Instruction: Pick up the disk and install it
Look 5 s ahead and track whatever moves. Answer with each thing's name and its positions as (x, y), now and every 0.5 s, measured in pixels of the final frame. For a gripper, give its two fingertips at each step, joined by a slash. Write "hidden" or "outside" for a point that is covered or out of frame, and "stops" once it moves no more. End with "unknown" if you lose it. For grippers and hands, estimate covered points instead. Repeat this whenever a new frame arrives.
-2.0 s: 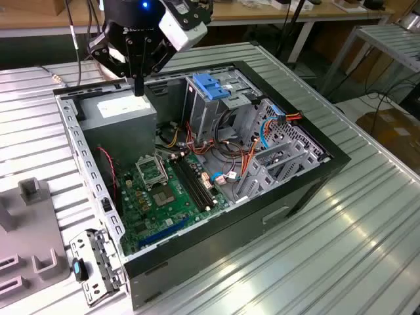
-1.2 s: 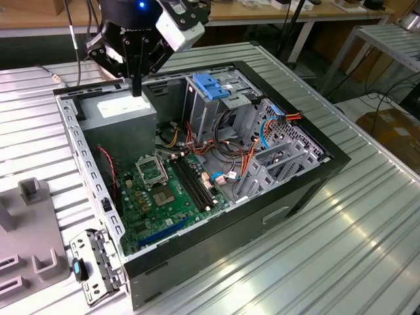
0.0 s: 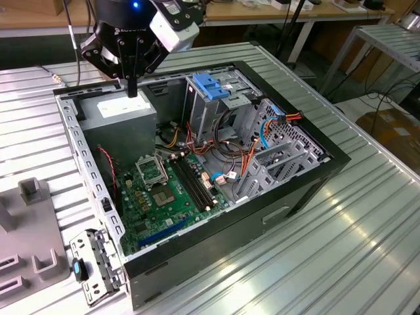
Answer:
gripper: (131, 94)/(130, 94) (129, 94)/(129, 95) (127, 95)/(126, 95) (124, 95)/(124, 95) (121, 96)/(121, 96) (118, 96)/(118, 97) (116, 97)/(116, 97) (114, 97)/(114, 97) (112, 98)/(112, 98) (109, 98)/(108, 98) (104, 97)/(104, 97)

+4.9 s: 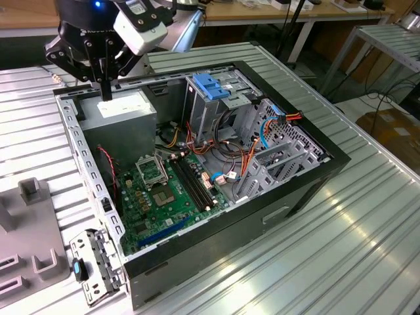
gripper: (105, 97)/(105, 97) (98, 97)/(98, 97) (83, 97)/(83, 97) (73, 98)/(72, 98) (66, 99)/(66, 99) (61, 99)/(60, 99) (60, 99)/(60, 100) (57, 100)/(56, 100) (50, 101)/(50, 101) (45, 102)/(45, 102) (39, 103)/(39, 103)

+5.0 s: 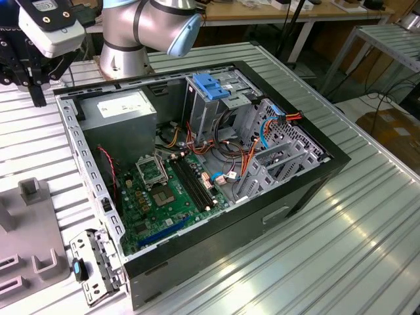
gripper: (39, 103)/(39, 103) (33, 104)/(32, 104) (24, 105)/(24, 105) (16, 106)/(16, 107) (6, 108)/(5, 108) outside outside outside outside outside outside

